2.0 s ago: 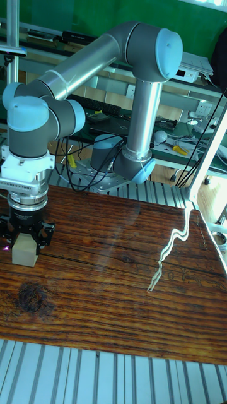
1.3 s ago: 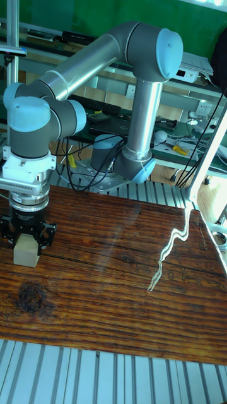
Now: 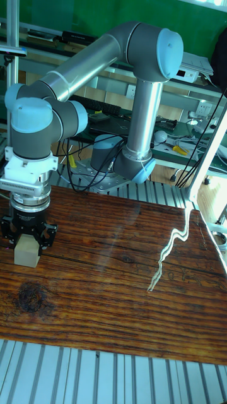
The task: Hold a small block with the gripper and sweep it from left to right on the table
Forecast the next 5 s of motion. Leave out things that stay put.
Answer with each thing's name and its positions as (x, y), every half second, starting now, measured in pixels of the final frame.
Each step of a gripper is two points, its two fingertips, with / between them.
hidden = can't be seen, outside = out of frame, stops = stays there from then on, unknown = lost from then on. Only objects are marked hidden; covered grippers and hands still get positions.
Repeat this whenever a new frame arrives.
small wooden block: (27, 251) (28, 251) (29, 251) (30, 251) (30, 252) (31, 252) (32, 252) (33, 252) stops
black two-finger gripper: (16, 252)/(40, 256) (17, 252)/(41, 256) (18, 252)/(42, 256) (18, 252)/(43, 256) (19, 253)/(43, 256) (20, 253)/(44, 257) (20, 253)/(45, 257) (21, 253)/(45, 257) stops

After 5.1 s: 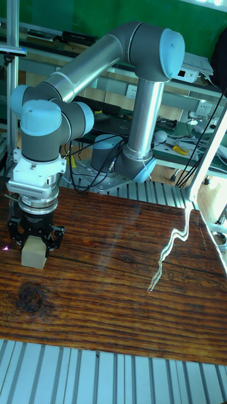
small wooden block: (34, 252) (35, 252) (36, 252) (36, 252) (36, 252) (37, 252) (38, 252) (39, 252) (40, 252) stops
black two-finger gripper: (23, 253)/(47, 257) (24, 254)/(48, 258) (24, 254)/(48, 258) (25, 254)/(49, 258) (25, 254)/(49, 258) (26, 254)/(50, 257) (27, 253)/(51, 257) (28, 253)/(52, 257) (28, 253)/(52, 257) stops

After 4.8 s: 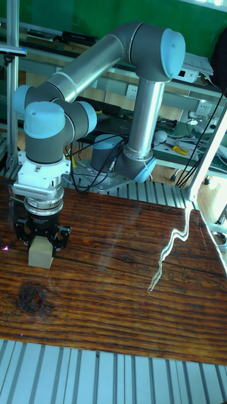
small wooden block: (41, 252) (42, 253) (42, 253) (43, 253) (43, 253) (43, 253) (43, 253) (43, 253) (44, 253) (44, 253) (46, 252)
black two-finger gripper: (29, 253)/(54, 257) (30, 254)/(54, 257) (31, 254)/(55, 257) (32, 254)/(56, 257) (32, 254)/(56, 257) (32, 254)/(56, 257) (32, 254)/(56, 257) (32, 254)/(56, 257) (32, 254)/(57, 257) (33, 254)/(57, 257) (34, 254)/(59, 257)

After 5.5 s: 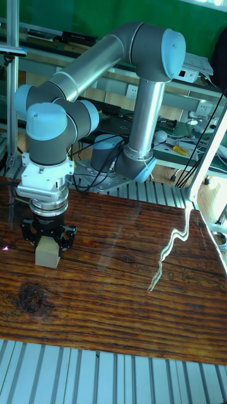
small wooden block: (48, 252) (49, 252) (50, 251) (51, 250) (52, 250) (52, 250) (52, 250) (53, 250) stops
black two-finger gripper: (36, 253)/(60, 257) (37, 253)/(61, 257) (38, 252)/(62, 256) (39, 251)/(63, 255) (40, 249)/(64, 254) (41, 250)/(65, 254) (41, 251)/(65, 254) (41, 251)/(66, 254) stops

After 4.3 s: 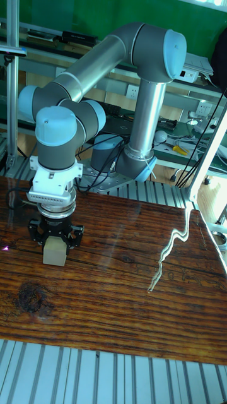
black two-finger gripper: (43, 252)/(67, 255) (43, 253)/(67, 255) (42, 253)/(66, 255) (42, 252)/(66, 255) (42, 252)/(66, 255) (41, 253)/(65, 256) (40, 254)/(65, 257) (41, 255)/(65, 257) stops

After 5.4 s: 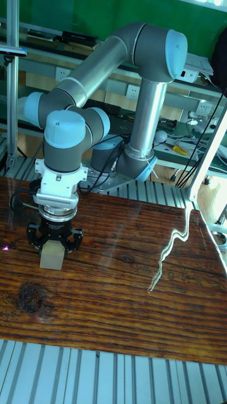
small wooden block: (52, 255) (52, 258) (52, 261) (51, 264) (53, 264) (55, 264) (56, 262) (57, 261) (57, 260) stops
black two-finger gripper: (40, 256)/(65, 258) (40, 260)/(65, 261) (39, 263)/(65, 264) (39, 267)/(65, 267) (40, 267)/(66, 267) (42, 268)/(68, 267) (43, 266)/(69, 266) (44, 265)/(70, 264) (45, 264)/(70, 263) stops

